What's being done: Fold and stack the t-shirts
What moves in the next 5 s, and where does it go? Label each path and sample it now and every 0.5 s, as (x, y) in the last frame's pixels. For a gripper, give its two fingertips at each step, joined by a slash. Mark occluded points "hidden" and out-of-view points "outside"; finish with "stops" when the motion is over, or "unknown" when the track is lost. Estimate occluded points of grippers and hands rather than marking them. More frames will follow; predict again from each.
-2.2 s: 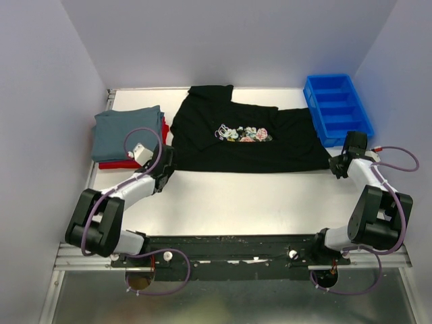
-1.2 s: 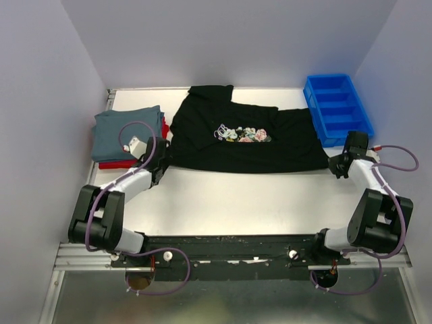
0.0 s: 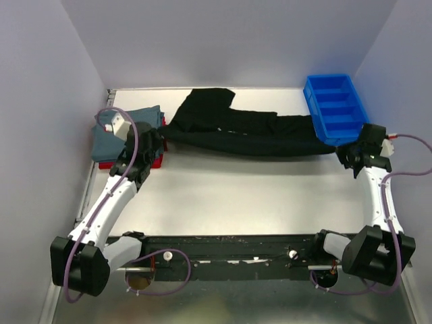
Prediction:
black floral t-shirt: (240, 131) (240, 144) (240, 155) (240, 165) stops
robot's left gripper: (156, 134)/(156, 134) (156, 184)/(156, 184) (154, 130)/(154, 130) (155, 191)/(155, 191) (153, 200)/(157, 195) (146, 166)/(163, 153) (170, 123)/(188, 113) (186, 105)/(200, 98) (188, 114)/(200, 108) (194, 111)/(202, 106) (198, 111)/(198, 111)
robot's right gripper: (338, 152)/(338, 152) (326, 188)/(326, 188) (354, 138)/(354, 138) (331, 191)/(331, 191) (330, 193)/(333, 198) (331, 159)/(338, 167) (326, 139)/(332, 146) (318, 133)/(324, 139) (306, 123)/(311, 128) (305, 121)/(311, 125) (307, 125)/(314, 129)

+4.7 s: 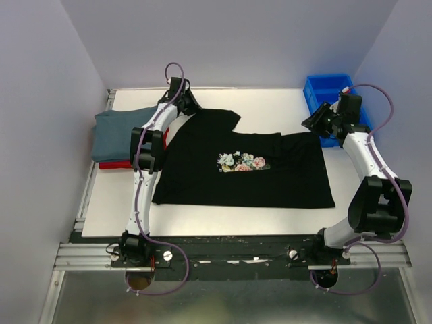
robot's left gripper: (197, 110)/(200, 109) (197, 113)/(197, 113) (184, 105)/(184, 105) (176, 101)/(176, 101) stops
robot's right gripper: (303, 124)/(310, 128) (309, 128)/(316, 132) (308, 123)/(314, 125) (310, 125)/(316, 126) (310, 130)/(313, 131) (308, 129)/(317, 131) (305, 131)/(320, 134) (311, 128)/(318, 129) (309, 128)/(317, 130) (309, 128)/(316, 130) (307, 131)/(314, 133)

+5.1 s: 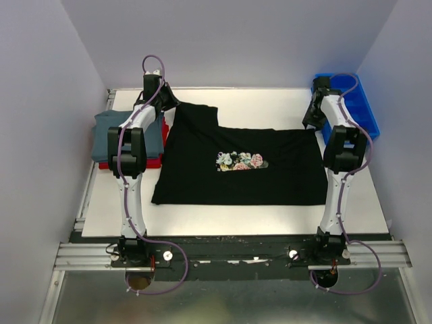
robot's left gripper: (179, 102)/(179, 102) (179, 102)/(179, 102) (179, 102)/(179, 102) (179, 102)/(179, 102) (181, 99)/(181, 99) (182, 94)/(182, 94) stops
robot's right gripper: (307, 129)/(314, 132) (310, 129)/(316, 131) (311, 129)/(314, 131) (312, 129)/(312, 129) (312, 126)/(312, 126) (309, 117)/(317, 120) (306, 125)/(314, 129) (303, 125)/(314, 129) (307, 127)/(313, 129) (308, 127)/(313, 128) (297, 125)/(315, 130)

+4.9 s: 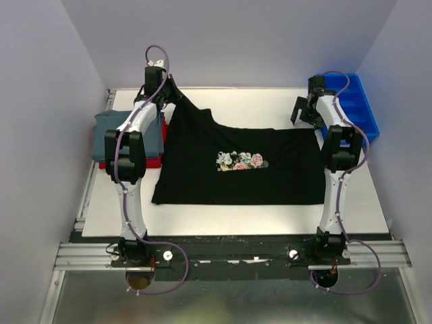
robot's left gripper: (181, 94)/(181, 94) (180, 94)/(180, 94) (180, 94)/(180, 94) (180, 94)/(180, 94) (180, 94)/(180, 94) (180, 95)/(180, 95) (179, 97)/(179, 97) (177, 103)/(177, 103) (175, 100)/(175, 100) (176, 105)/(176, 105) (174, 111)/(174, 111)
robot's right gripper: (295, 124)/(313, 130) (297, 125)/(315, 130) (297, 125)/(314, 131) (300, 127)/(313, 131) (306, 129)/(307, 129) (307, 129)/(307, 129) (312, 122)/(312, 122) (316, 128)/(316, 128) (323, 115)/(323, 115) (317, 128)/(317, 128) (321, 128)/(321, 128)

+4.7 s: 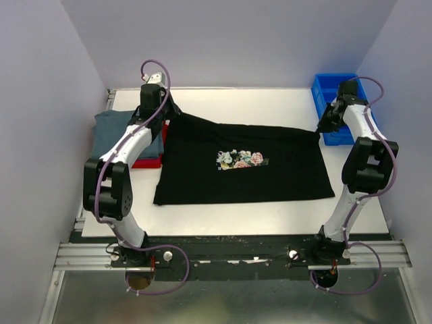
black floral t-shirt: (240, 163) (241, 168) (242, 173) (242, 176) stops
robot's left gripper: (177, 107)/(177, 107) (171, 118)/(171, 118) (172, 135)/(172, 135) (171, 170)/(171, 170) (175, 188)/(175, 188) (167, 180)/(177, 175) (170, 177)/(181, 173) (167, 174)/(178, 170) (166, 163)/(175, 158) (177, 148)/(177, 148) (173, 155)/(173, 155)
robot's right gripper: (318, 131)/(318, 131) (323, 133)/(323, 133) (326, 138)/(326, 138) (324, 153)/(324, 153) (323, 152)/(332, 159) (309, 144)/(312, 146) (311, 163)/(311, 163) (287, 152)/(287, 152) (226, 145)/(229, 145) (202, 148)/(205, 148) (196, 157)/(200, 157)

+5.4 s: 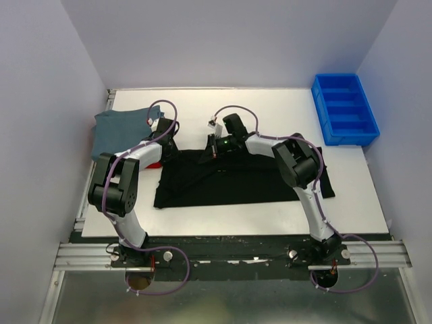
robot's left gripper: (173, 155)/(173, 155) (172, 155)/(172, 155) (172, 155)/(172, 155) (172, 155)/(172, 155) (172, 155)/(172, 155) (172, 154)/(172, 154) (172, 154)/(172, 154) (172, 154)/(172, 154) (172, 154)/(172, 154) (172, 153)/(172, 153) (175, 148)/(180, 146)
robot's right gripper: (198, 164)/(198, 164) (208, 176)/(208, 176) (219, 192)/(223, 192) (199, 167)/(203, 168) (183, 176)/(187, 176) (192, 205)/(195, 205) (186, 196)/(189, 195) (185, 191)/(190, 190) (195, 214)/(198, 213) (197, 210)/(200, 208) (217, 196)/(220, 195)

